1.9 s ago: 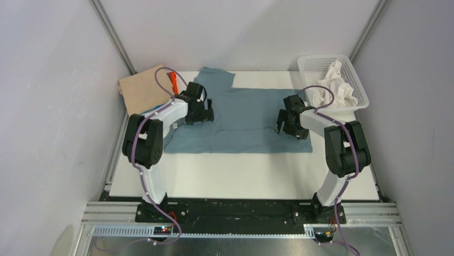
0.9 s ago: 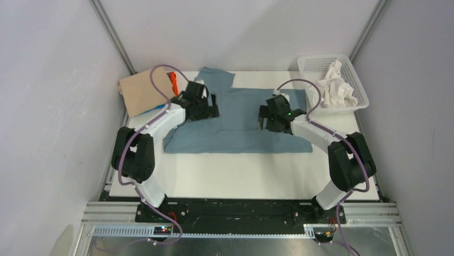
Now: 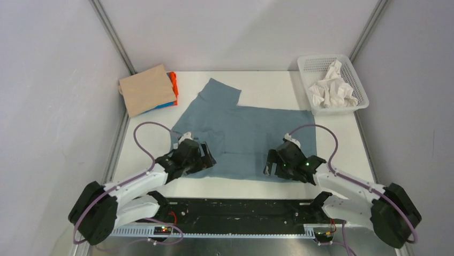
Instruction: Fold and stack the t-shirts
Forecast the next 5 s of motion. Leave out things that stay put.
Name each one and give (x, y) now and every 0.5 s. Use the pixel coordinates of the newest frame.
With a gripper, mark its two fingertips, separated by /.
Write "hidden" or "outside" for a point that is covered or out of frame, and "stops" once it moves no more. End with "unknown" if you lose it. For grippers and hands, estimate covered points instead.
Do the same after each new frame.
grey-blue t-shirt: (238, 138) (237, 145) (236, 153) (235, 157) stops
robot's left gripper: (198, 169)/(215, 162) (201, 191)/(218, 182) (184, 185)/(205, 179) (177, 138)/(197, 130) (185, 98)/(203, 93) (195, 91)/(210, 85) (204, 97)/(217, 91) (210, 106)/(219, 104) (209, 101)/(213, 101) stops
robot's right gripper: (264, 173)/(283, 176) (269, 182)/(287, 190) (273, 181)/(291, 190) (280, 149)/(298, 159) (286, 141)/(303, 151) (284, 142)/(302, 150) (284, 142)/(302, 150) (284, 142)/(302, 151) (286, 133)/(304, 141) (289, 114)/(305, 121) (293, 116)/(307, 120)

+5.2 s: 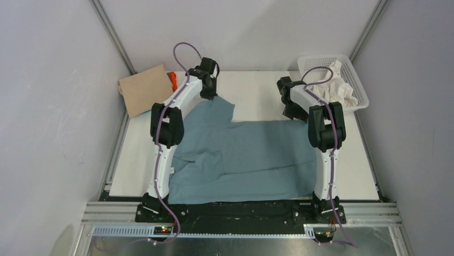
grey-blue t-shirt: (235, 157) (235, 157) (235, 157) (236, 159) (238, 163) (240, 169) (240, 172) stops
robot's left gripper: (212, 99)/(212, 99) (210, 104)/(210, 104) (209, 103)/(209, 103) (208, 114)/(208, 114) (205, 136)/(205, 136) (201, 155)/(201, 155) (197, 162)/(197, 162) (192, 176)/(196, 177) (186, 172)/(207, 173) (201, 163)/(221, 164) (210, 187)/(226, 190)
robot's right gripper: (295, 118)/(309, 122) (301, 125)/(305, 127) (301, 125)/(301, 125) (296, 128)/(296, 128) (300, 137)/(300, 137) (304, 139)/(304, 139) (309, 144)/(309, 144) (312, 159)/(329, 167) (300, 149)/(318, 157) (296, 151)/(315, 153) (325, 146)/(345, 148)

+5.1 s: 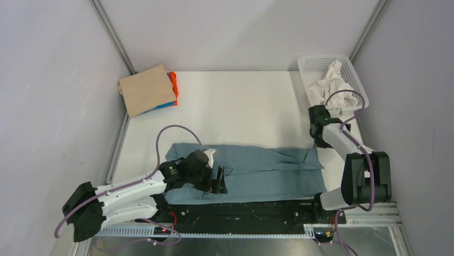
grey-blue t-shirt: (239, 173) (239, 173) (239, 174) (236, 169) (240, 159) (262, 140) (247, 133) (245, 130) stops
robot's left gripper: (210, 188)/(227, 192) (214, 197)/(228, 202) (206, 162)/(224, 159) (195, 157)/(210, 149) (205, 140)/(221, 133) (245, 103)/(256, 95) (248, 88)/(254, 75) (240, 80)/(247, 68) (232, 102)/(250, 102) (229, 180)/(245, 189) (239, 190)/(243, 192)
robot's right gripper: (328, 146)/(348, 148) (323, 127)/(343, 137) (283, 144)/(302, 147) (310, 145)/(326, 158) (276, 142)/(294, 146) (261, 162)/(279, 164) (221, 172)/(235, 169) (252, 165)/(271, 164) (273, 175)/(288, 176) (270, 178)/(283, 178) (275, 179)/(281, 179)

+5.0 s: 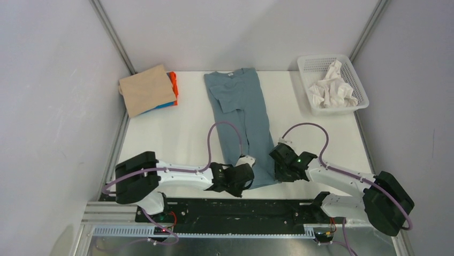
grey-blue t-shirt: (243, 129) (243, 129) (243, 130) (243, 131) (241, 133) (241, 139) (241, 124) (240, 118) stops
robot's left gripper: (239, 191)/(241, 192) (234, 193)/(234, 193) (233, 196)/(233, 196) (233, 197)/(233, 197) (226, 201)/(226, 201) (225, 202)/(225, 202) (226, 155)/(226, 155) (217, 128)/(217, 128) (215, 120)/(217, 120) (203, 119)/(222, 119) (203, 155)/(220, 153)
robot's right gripper: (276, 179)/(282, 179) (285, 184)/(288, 185) (276, 182)/(279, 183) (279, 180)/(281, 181) (277, 189)/(277, 189) (274, 193)/(274, 193) (269, 151)/(269, 151) (264, 121)/(264, 121) (262, 113)/(262, 113) (257, 110)/(273, 115) (264, 147)/(280, 152)

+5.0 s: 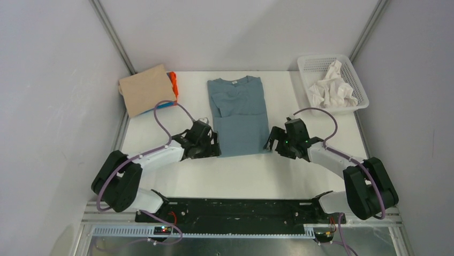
grey-blue t-shirt: (240, 116) (240, 116) (240, 117) (239, 135) (241, 144) (242, 147) (242, 140) (242, 137) stops
robot's left gripper: (204, 155)/(221, 153) (219, 155)/(222, 154) (222, 155)/(222, 155) (217, 184)/(217, 184) (220, 193)/(220, 193) (216, 152)/(216, 152) (213, 126)/(213, 126) (217, 115)/(217, 115) (217, 116)/(225, 115) (221, 108)/(238, 105) (225, 118)/(240, 113)
robot's right gripper: (264, 148)/(280, 153) (265, 149)/(273, 152) (268, 152)/(268, 152) (268, 181)/(268, 181) (265, 196)/(265, 196) (270, 153)/(270, 153) (273, 126)/(273, 126) (272, 119)/(272, 119) (269, 118)/(275, 121) (256, 103)/(271, 111) (255, 109)/(266, 118)

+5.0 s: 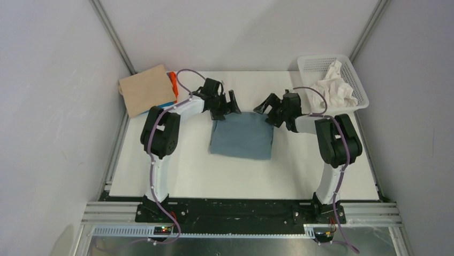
grey-blue t-shirt: (242, 135) (239, 146) (238, 156) (240, 156) (237, 153) (216, 130) (185, 93) (169, 83) (159, 73) (154, 74) (152, 85)
robot's left gripper: (225, 119)/(241, 113) (215, 139)/(231, 134) (205, 137)/(222, 133) (210, 148)/(226, 146) (224, 146)/(225, 146) (198, 111)/(199, 111) (168, 75)/(168, 75) (155, 65)/(155, 65) (149, 52)/(149, 52) (140, 58)/(140, 58) (124, 75)/(141, 72)
robot's right gripper: (255, 110)/(266, 119) (249, 126)/(263, 134) (294, 117)/(308, 129) (302, 141)/(318, 152) (302, 144)/(320, 155) (300, 146)/(317, 156) stops

